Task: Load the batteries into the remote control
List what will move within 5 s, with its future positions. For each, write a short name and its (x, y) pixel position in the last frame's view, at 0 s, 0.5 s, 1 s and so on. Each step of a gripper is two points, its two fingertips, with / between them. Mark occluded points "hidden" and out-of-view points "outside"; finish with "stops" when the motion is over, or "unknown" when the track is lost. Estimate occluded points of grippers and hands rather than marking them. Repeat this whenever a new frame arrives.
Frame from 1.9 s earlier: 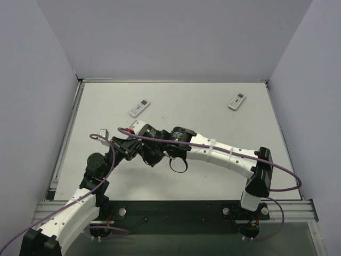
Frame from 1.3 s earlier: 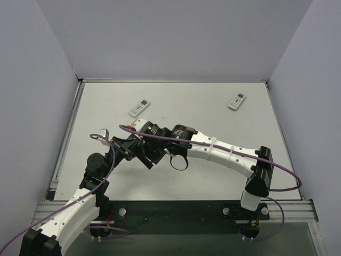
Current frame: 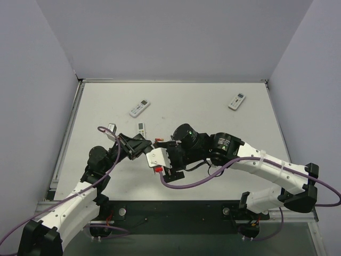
black remote control: (152, 154) (152, 153) (152, 153) (152, 152) (151, 151) (151, 151) (150, 150) (149, 146) (132, 144) (114, 147) (111, 151)
robot's left gripper: (151, 143)/(151, 141) (151, 142)/(151, 141) (152, 142)/(151, 141) (151, 142)/(151, 140) (152, 142)/(151, 140) (151, 141)/(151, 140) (151, 141)/(151, 140) (151, 138)/(152, 137) (128, 136)/(131, 135) (111, 141)/(114, 141) (106, 143)/(113, 146)
robot's right gripper: (162, 174)/(157, 158) (158, 174)/(153, 161) (157, 170)/(154, 160) (157, 169)/(155, 160) (158, 167)/(156, 159) (156, 165)/(154, 158) (148, 156)/(147, 150) (159, 158)/(163, 141) (192, 143)/(211, 134) (214, 141)/(235, 140) (221, 141)/(242, 142)

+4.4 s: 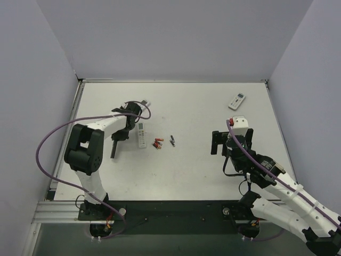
long white remote control: (142, 135) (142, 135) (142, 135) (142, 135) (142, 135) (142, 135) (142, 135) (142, 137) (142, 138) (150, 132) (163, 121)
robot's left gripper: (112, 140)/(116, 140) (107, 143)/(113, 145) (104, 142)/(117, 146) (105, 141)/(122, 145) (107, 140)/(125, 139) (119, 138)/(135, 133) (128, 135)/(144, 130) (135, 135)/(148, 133) (138, 137)/(145, 136) (150, 128)/(155, 126) (165, 122)/(166, 121)
robot's right gripper: (213, 141)/(234, 139) (220, 141)/(241, 142) (222, 141)/(243, 142) (222, 141)/(243, 142) (221, 140)/(242, 141) (216, 142)/(236, 141) (219, 141)/(239, 142) (220, 142)/(239, 143) (216, 143)/(235, 144) (189, 143)/(202, 142) (167, 142)/(174, 141)

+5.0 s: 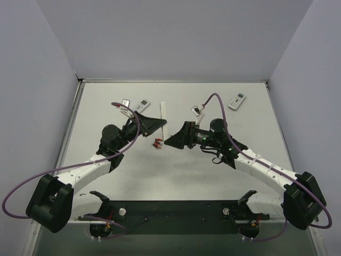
long white remote control: (164, 121) (166, 122) (168, 125) (166, 132) (161, 133) (155, 134) (157, 137) stops
white battery cover: hidden hidden (170, 133) (169, 138) hidden (160, 143) (160, 146) stops
robot's left gripper: (165, 121)/(166, 120) (166, 123)/(166, 123) (158, 121)/(164, 121) (162, 127)/(170, 126) (163, 127)/(165, 126) (153, 129)/(155, 127) (157, 132)/(159, 131) stops
robot's right gripper: (166, 142)/(172, 140) (161, 140)/(161, 139) (166, 143)/(169, 141) (168, 148)/(173, 145) (165, 150)/(174, 143) (169, 163)/(173, 144) (163, 161)/(164, 143) (159, 159)/(159, 144) (159, 157)/(159, 146) (159, 159)/(158, 146) (158, 157)/(158, 143)

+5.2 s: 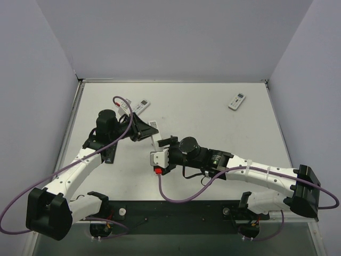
long white remote control: (157, 138) (156, 138) (155, 138) (154, 139) (153, 139) (152, 139) (151, 138) (149, 137) (147, 136) (144, 143) (145, 148)
robot's left gripper: (156, 132)/(158, 130) (156, 133)/(158, 131) (156, 133)/(158, 131) (155, 133)/(156, 131) (151, 133)/(153, 131) (149, 132)/(150, 130) (149, 131)/(151, 129) (149, 130)/(150, 128) (142, 130)/(144, 128) (140, 136)/(142, 135) (141, 141)/(143, 140)
robot's right gripper: (157, 157)/(157, 143) (157, 157)/(156, 146) (157, 158)/(157, 146) (159, 164)/(159, 147) (159, 161)/(165, 142) (159, 159)/(168, 148) (160, 156)/(168, 149) (163, 155)/(165, 153) (188, 155)/(191, 153) (204, 156)/(207, 156) (201, 158)/(211, 156)

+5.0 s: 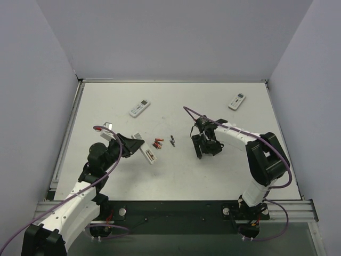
long white remote control: (145, 148) (147, 152) (148, 154) (148, 155) (148, 156) (148, 156) (148, 157) (148, 157) (148, 157) (148, 152) (147, 147)
black battery: (172, 143) (172, 143) (172, 143) (172, 143) (173, 144) hidden (186, 163) (186, 163) (182, 154) (164, 147) hidden
robot's left gripper: (141, 141)/(143, 140) (144, 144)/(146, 144) (145, 147)/(147, 147) (145, 148)/(147, 148) (145, 149)/(147, 148) (145, 149)/(147, 148) (145, 150)/(147, 149) (145, 150)/(147, 149) (146, 150)/(148, 150) (146, 144)/(147, 143) (145, 138)/(145, 137)
robot's right gripper: (200, 158)/(211, 155) (177, 140)/(192, 134) (169, 143)/(174, 141) (170, 144)/(172, 143) (172, 146)/(173, 146) (182, 159)/(182, 159) (185, 164)/(187, 163) (183, 162)/(185, 161) (182, 158)/(182, 158) (164, 139)/(164, 139) (151, 148)/(151, 148)

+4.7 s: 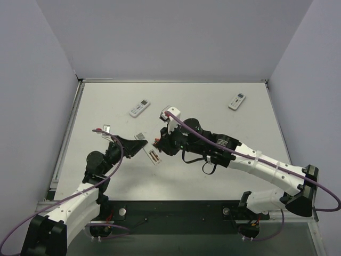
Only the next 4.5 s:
robot's left gripper: (146, 141)/(146, 140) (145, 137)/(145, 137) (144, 136)/(144, 136) (144, 135)/(144, 135) (144, 135)/(144, 135) (148, 137)/(148, 137) (151, 138)/(151, 138) stops
robot's right gripper: (157, 144)/(157, 144) (150, 149)/(150, 149) (149, 149)/(150, 149) (149, 150)/(150, 148) (147, 154)/(151, 148) (156, 152)/(157, 143) (155, 157)/(154, 152) stops

